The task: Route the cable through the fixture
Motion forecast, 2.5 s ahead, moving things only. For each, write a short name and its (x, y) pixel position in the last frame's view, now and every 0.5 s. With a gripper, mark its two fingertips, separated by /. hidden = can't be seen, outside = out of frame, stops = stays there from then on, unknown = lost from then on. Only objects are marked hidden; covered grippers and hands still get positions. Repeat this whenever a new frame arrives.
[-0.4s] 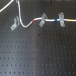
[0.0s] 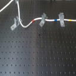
white cable with colored bands: (28, 20) (27, 22) (28, 23) (29, 22) (31, 22) (32, 22)
robot gripper: (16, 4)/(18, 3) (16, 7)/(18, 7) (17, 10)/(19, 9) (16, 12)/(18, 11) (14, 13)/(17, 13) (13, 15)/(16, 14)

